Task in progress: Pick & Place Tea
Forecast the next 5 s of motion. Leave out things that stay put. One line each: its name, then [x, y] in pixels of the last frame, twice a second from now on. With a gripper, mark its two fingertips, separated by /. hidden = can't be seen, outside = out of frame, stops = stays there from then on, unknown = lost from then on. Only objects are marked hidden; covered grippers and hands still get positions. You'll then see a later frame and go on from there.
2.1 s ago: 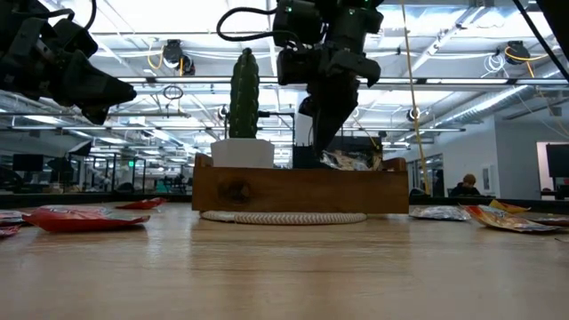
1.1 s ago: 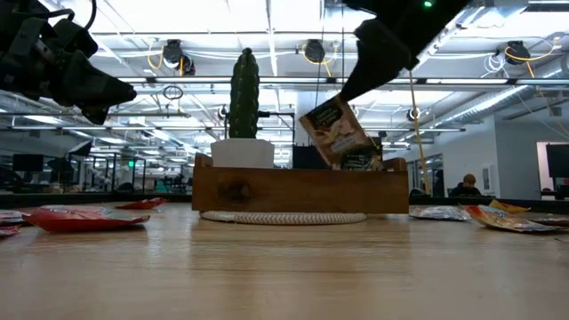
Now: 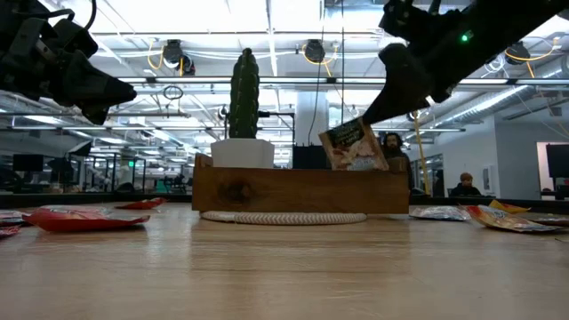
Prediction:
brown tea packet: [354, 151] [354, 167] [356, 174] [357, 176] stops
robot's right gripper: [363, 115]/[363, 115] [362, 136]/[362, 136] [357, 122]/[361, 120] [330, 97]/[334, 97] [360, 159]/[360, 159] [370, 191]/[370, 191] [353, 190]/[353, 190] [342, 183]/[342, 183] [342, 116]/[342, 116] [416, 133]/[417, 133] [424, 182]/[430, 185]

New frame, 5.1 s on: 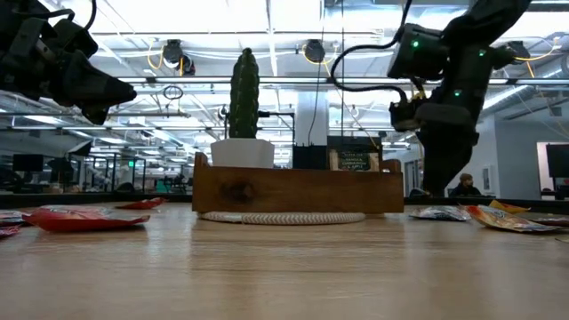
brown tea packet: [354, 179] [354, 179] [354, 179] [342, 179] [325, 179] [308, 180] stops
brown tea packet: [440, 213] [441, 213] [443, 211] [405, 162] [358, 143] [313, 136] [319, 148] [314, 165] stops
wooden box: [299, 188] [299, 188] [299, 188] [290, 188] [273, 188] [254, 188] stops
robot's right gripper: [421, 185]/[426, 189] [441, 219]/[443, 220] [452, 223]/[452, 223] [409, 157]/[409, 158] [377, 114]/[377, 114] [325, 123]/[325, 123] [332, 134]/[333, 134] [326, 118]/[338, 116] [314, 114]/[317, 118] [314, 139]/[316, 142] [317, 143]/[319, 146]

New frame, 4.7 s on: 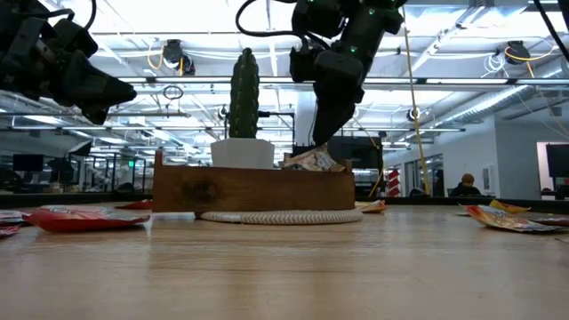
brown tea packet: [314, 166] [314, 169] [313, 169] [307, 143] [304, 133] [304, 143] [306, 152] [308, 160] [310, 168] stops
robot's right gripper: [314, 139]/[316, 142] [322, 151]/[324, 154] [316, 149]/[317, 150] [316, 132]/[316, 132] [310, 108]/[310, 108] [332, 128]/[332, 128] [326, 148]/[326, 148] [325, 144]/[332, 146] [310, 123]/[314, 128] [303, 145]/[306, 149] [301, 146]/[303, 148]

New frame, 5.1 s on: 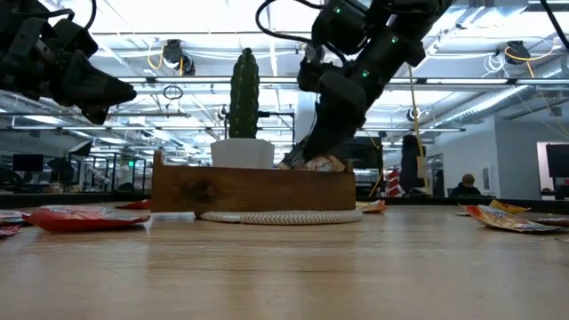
brown tea packet: [310, 172] [305, 155] [307, 154] [317, 159] [312, 158] [307, 169] [306, 175] stops
robot's right gripper: [303, 154]/[303, 154] [296, 128]/[296, 128] [306, 139]/[306, 139] [315, 143]/[315, 143] [309, 140]/[309, 140] [306, 153]/[306, 153] [305, 150]/[307, 150] [288, 82]/[290, 83] [303, 156]/[303, 156] [309, 173]/[309, 173] [311, 190]/[311, 190]

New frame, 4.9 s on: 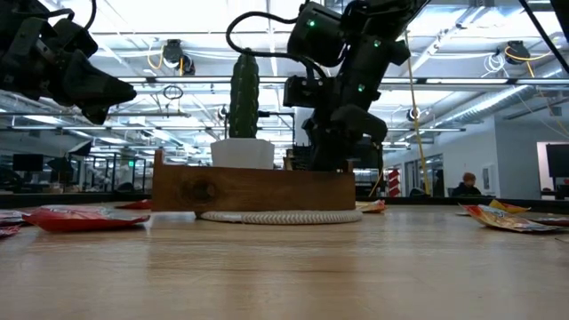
robot's right gripper: [311, 184]/[311, 184] [310, 187]/[310, 187] [300, 168]/[300, 168] [299, 158]/[299, 158] [301, 162]/[301, 162] [313, 202]/[313, 202] [310, 194]/[310, 194] [304, 181]/[304, 181] [301, 142]/[301, 142] [325, 156]/[325, 156] [317, 173]/[317, 173]

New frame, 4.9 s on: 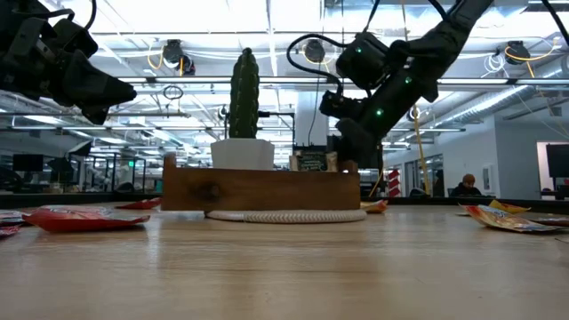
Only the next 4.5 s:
robot's right gripper: [318, 173]/[318, 173] [328, 178]/[328, 178] [378, 135]/[378, 135] [421, 29]/[411, 48] [474, 38]/[445, 74] outside outside outside [543, 173]/[554, 187] outside/[400, 11]

